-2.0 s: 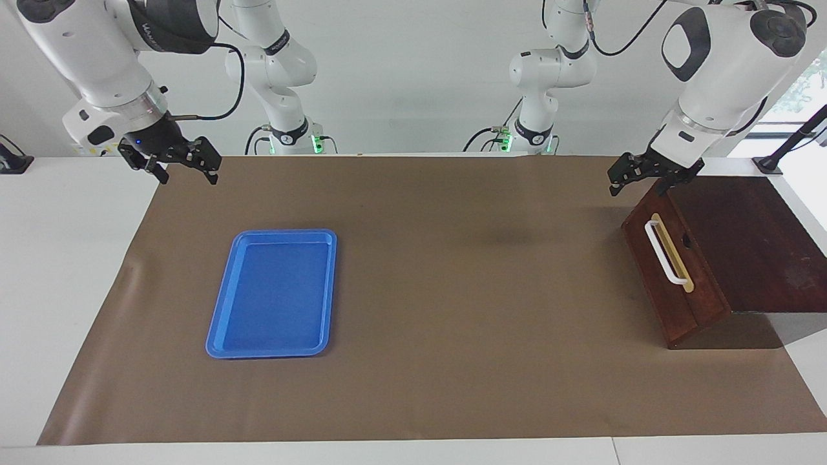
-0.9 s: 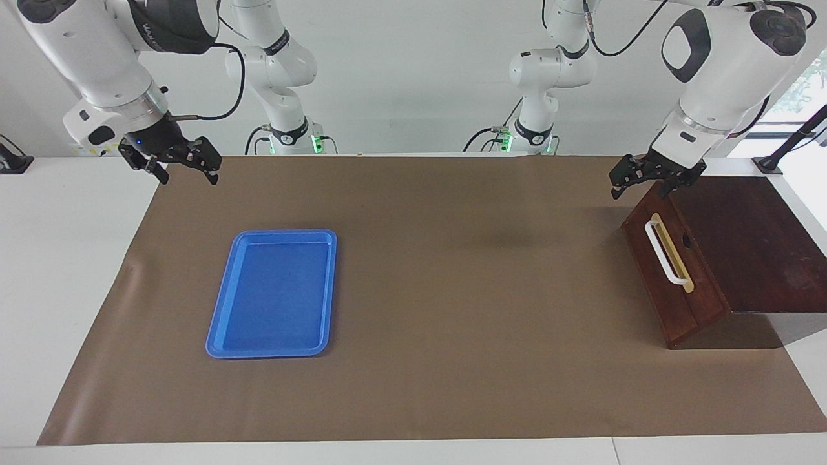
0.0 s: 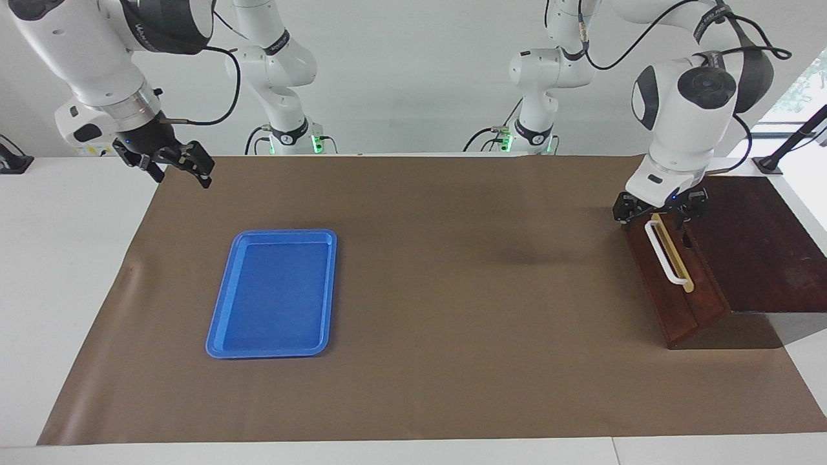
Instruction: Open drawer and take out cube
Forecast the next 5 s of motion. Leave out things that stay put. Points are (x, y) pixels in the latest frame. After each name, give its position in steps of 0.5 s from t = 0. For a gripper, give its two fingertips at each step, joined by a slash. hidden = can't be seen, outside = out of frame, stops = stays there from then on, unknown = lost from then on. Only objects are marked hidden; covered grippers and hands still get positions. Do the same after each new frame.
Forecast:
wooden drawer with white handle: (711, 257) (711, 257) (711, 257) (711, 257) (710, 257) (703, 257) (683, 257) (661, 257) stops
yellow cube: hidden hidden hidden hidden hidden hidden (672, 245) (650, 245) stops
robot's left gripper: (629, 229)/(675, 227) (621, 252)/(665, 248) (622, 258)/(666, 255) (626, 261)/(669, 257) (625, 265)/(668, 262) (620, 271)/(662, 267) (592, 273)/(633, 269) (567, 271)/(607, 267) (562, 270)/(602, 265) (579, 258)/(621, 247) (649, 263)/(664, 232)
robot's right gripper: (163, 179)/(206, 185) (197, 193)/(226, 213) (274, 212)/(284, 242) (334, 224)/(334, 259) (352, 219)/(352, 255) (362, 242)/(365, 279) (382, 245)/(386, 283) (392, 244)/(397, 282) stops

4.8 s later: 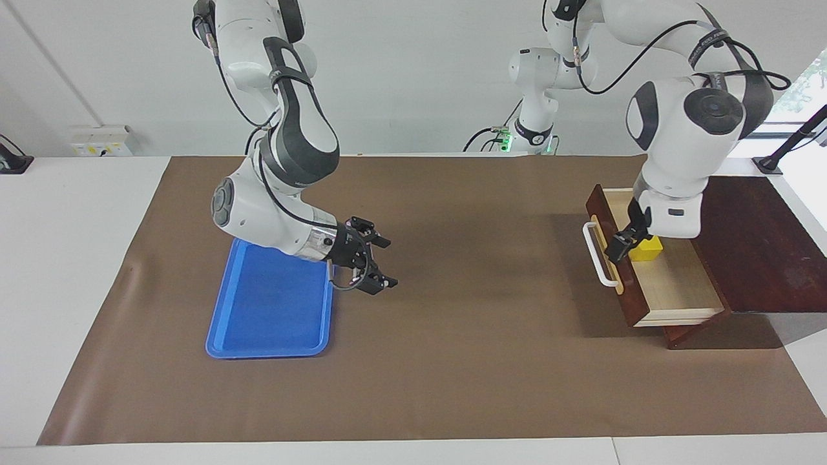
yellow cube: (645, 245) (645, 245) (645, 245) (644, 245) (644, 245) (624, 246) (543, 245) (495, 241) (485, 242) (481, 242) (476, 242)
robot's left gripper: (616, 261)/(646, 238) (680, 263)/(676, 227) (671, 264)/(659, 231) (656, 257)/(643, 225) (659, 256)/(649, 237) (656, 255)/(646, 235) (556, 256)/(547, 235) (511, 250)/(500, 231) (503, 251)/(492, 233) (501, 252)/(490, 233) (493, 250)/(483, 232)
robot's right gripper: (388, 247)/(394, 283) (387, 246)/(393, 283) (387, 244)/(393, 280) (386, 244)/(393, 280) (386, 243)/(393, 279) (387, 244)/(393, 279) (389, 243)/(395, 278) (417, 234)/(426, 267) (439, 228)/(448, 260) (440, 227)/(451, 259) (448, 239)/(461, 270)

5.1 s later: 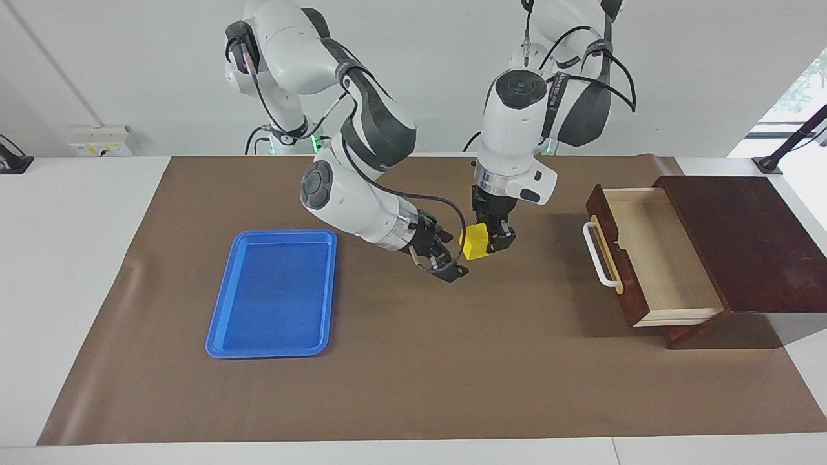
wooden drawer with white handle: (655, 256) (655, 256) (655, 256) (655, 256) (655, 256) (655, 256) (655, 256) (659, 256) (688, 257) (707, 257) (711, 257)
yellow cube: (476, 242) (474, 240) (474, 240) (475, 240) (476, 240) (452, 258) (357, 290) (293, 290) (285, 281) (278, 275) (275, 276)
robot's left gripper: (492, 251)/(482, 232) (491, 251)/(481, 232) (491, 251)/(481, 233) (492, 251)/(481, 233) (492, 252)/(481, 233) (515, 256)/(496, 224) (576, 262)/(562, 228) (617, 265)/(603, 232) (656, 262)/(642, 230) (682, 259)/(668, 227) (681, 258)/(668, 226)
robot's right gripper: (450, 241)/(464, 272) (460, 236)/(475, 265) (462, 235)/(478, 263) (469, 237)/(479, 256) (469, 237)/(479, 256) (448, 253)/(456, 273) (349, 287)/(350, 309) (290, 282)/(288, 304) (282, 271)/(279, 291) stops

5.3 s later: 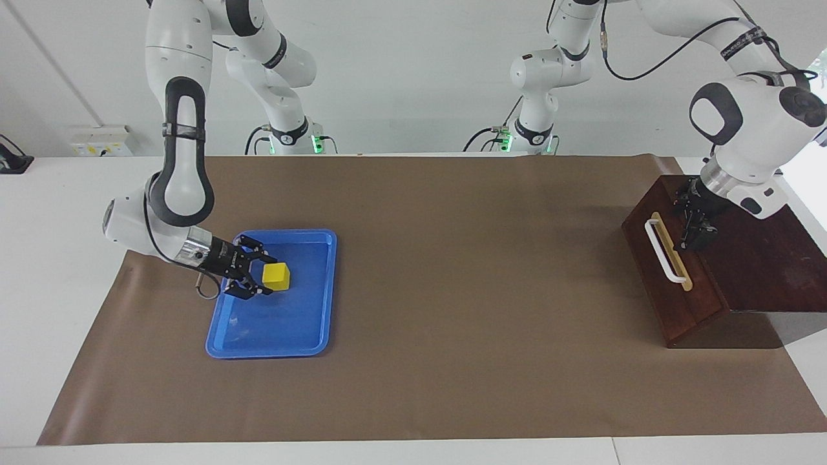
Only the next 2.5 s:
robot's left gripper: (680, 249)/(674, 217) (643, 216)/(663, 193) (617, 195)/(652, 184) (609, 190)/(647, 185) (607, 179)/(648, 177) (616, 178)/(657, 176)
robot's right gripper: (276, 265)/(273, 291) (269, 233)/(268, 264) (236, 193)/(255, 215) (202, 178)/(244, 180) (186, 180)/(232, 179) (187, 179)/(233, 178)

